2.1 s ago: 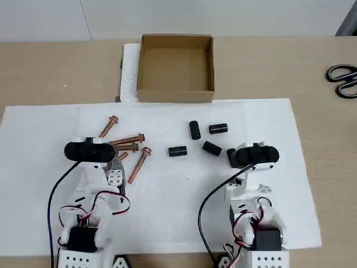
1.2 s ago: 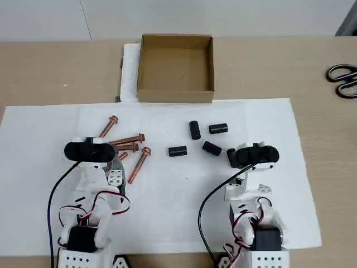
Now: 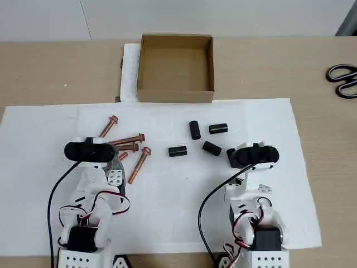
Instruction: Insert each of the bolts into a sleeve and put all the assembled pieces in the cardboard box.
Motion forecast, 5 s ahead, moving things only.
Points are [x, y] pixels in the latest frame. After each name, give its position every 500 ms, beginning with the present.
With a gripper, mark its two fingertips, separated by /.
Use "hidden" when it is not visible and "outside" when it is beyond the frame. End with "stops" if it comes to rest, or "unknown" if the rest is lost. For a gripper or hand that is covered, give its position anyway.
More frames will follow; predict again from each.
left gripper: [109, 145]/[114, 145] [113, 147]/[118, 148] [104, 145]/[109, 146] [91, 119]/[97, 121] [91, 113]/[98, 113] [93, 115]/[99, 117] [97, 123]/[103, 124] [92, 127]/[97, 128] [88, 129]/[94, 129] [90, 132]/[97, 132] [91, 133]/[97, 133]
right gripper: [239, 154]/[244, 153] [239, 154]/[244, 153] [239, 154]/[244, 153] [239, 154]/[244, 153] [240, 153]/[245, 152] [250, 158]/[255, 157] [243, 148]/[250, 148] [211, 133]/[220, 131] [193, 129]/[208, 126] [185, 128]/[204, 124] [185, 130]/[205, 126]

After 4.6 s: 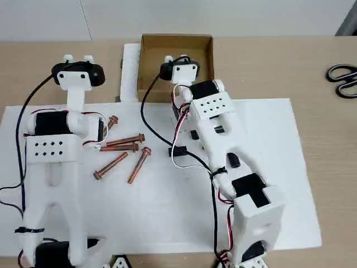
black sleeve: [195, 130] [195, 130] [196, 130] [198, 130] [198, 127] [219, 127] [273, 137] [295, 154] [294, 172] [292, 176] [292, 177]
left gripper: [90, 133]/[97, 133] [91, 133]/[97, 133] [91, 134]/[98, 134] [92, 135]/[99, 135] [92, 135]/[99, 135] [93, 131]/[100, 132] [96, 123]/[102, 125] [94, 126]/[105, 131] [91, 132]/[105, 141] [93, 126]/[108, 135] [100, 127]/[115, 136]
right gripper: [184, 128]/[203, 123] [186, 130]/[205, 126] [190, 131]/[206, 128] [193, 131]/[204, 128] [193, 128]/[203, 125] [214, 126]/[224, 125] [268, 134]/[279, 136] [290, 150]/[301, 154] [289, 168]/[299, 172] [287, 171]/[298, 175] [287, 172]/[297, 176]

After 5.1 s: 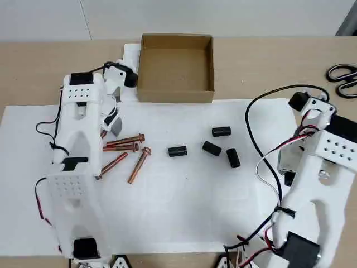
black sleeve: [292, 177] [292, 177] [292, 177] [292, 177] [287, 176] hidden hidden hidden hidden [171, 167] [168, 169]
copper bolt: [107, 130] [109, 127] [113, 124] [119, 119] [122, 111] [118, 107] [116, 111] [120, 122] [124, 133] [138, 144] [149, 149]
left gripper: [102, 127]/[117, 137] [104, 125]/[117, 133] [109, 122]/[120, 129] [116, 119]/[125, 124] [119, 109]/[127, 113] [114, 102]/[122, 104] [112, 102]/[120, 103] [113, 112]/[122, 111] [114, 122]/[124, 119] [126, 132]/[138, 129] [134, 137]/[149, 134]
right gripper: [287, 173]/[297, 176] [287, 173]/[297, 176] [287, 173]/[297, 176] [287, 173]/[297, 176] [282, 172]/[293, 176] [261, 159]/[272, 161] [241, 149]/[252, 148] [221, 156]/[233, 152] [202, 163]/[213, 157] [175, 167]/[185, 158] [160, 170]/[170, 161]

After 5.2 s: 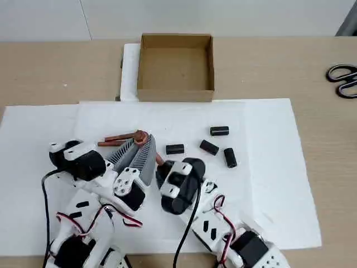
black sleeve: [166, 170] [166, 170] [167, 170] [166, 170] [164, 171] [165, 171] [169, 169] [184, 159] hidden hidden hidden
copper bolt: [151, 150] [152, 151] [154, 152] [158, 160] [163, 169] [164, 168] [169, 165] [184, 155] [219, 150] [223, 123] [204, 60]
left gripper: [136, 138]/[151, 135] [138, 138]/[153, 136] [140, 139]/[155, 137] [146, 148]/[161, 148] [153, 160]/[169, 163] [154, 158]/[172, 167] [148, 152]/[166, 164] [116, 131]/[120, 131] [76, 133]/[80, 133] [80, 148]/[84, 147] [80, 149]/[85, 147]
right gripper: [158, 171]/[168, 162] [158, 170]/[168, 161] [159, 170]/[170, 160] [159, 170]/[169, 160] [157, 171]/[168, 161] [158, 170]/[169, 159] [162, 168]/[173, 156] [177, 157]/[189, 148] [211, 150]/[224, 144] [214, 121]/[226, 117] [197, 64]/[208, 60]

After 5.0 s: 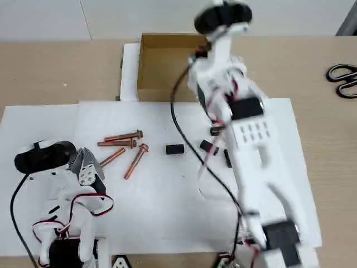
copper bolt: [204, 60] [199, 47] [199, 54] hidden hidden hidden hidden hidden [208, 63] stops
right gripper: [197, 64]/[208, 60] [194, 58]/[205, 55] [195, 64]/[208, 61] [196, 63]/[215, 60] [199, 90]/[216, 88] [199, 113]/[215, 112] [192, 129]/[202, 121] [185, 144]/[189, 131] [180, 152]/[180, 136] [177, 156]/[176, 141] [175, 155]/[174, 144]

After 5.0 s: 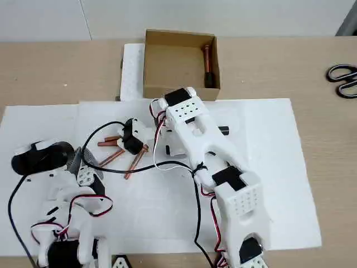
black sleeve: [175, 149] [175, 149] [178, 140] hidden hidden [253, 119] hidden hidden hidden hidden hidden
left gripper: [79, 147]/[83, 146] [79, 147]/[83, 146] [79, 147]/[83, 146] [79, 147]/[83, 146] [84, 140]/[89, 139] [92, 127]/[98, 127] [110, 140]/[116, 141] [128, 153]/[134, 156] [136, 156]/[148, 162] [132, 151]/[145, 157] [131, 153]/[143, 159]
right gripper: [175, 155]/[174, 144] [175, 155]/[174, 144] [178, 145]/[177, 135] [204, 119]/[210, 111] [227, 112]/[236, 108] [247, 119]/[258, 117] [253, 135]/[265, 133] [259, 150]/[271, 149] [262, 156]/[273, 155] stops

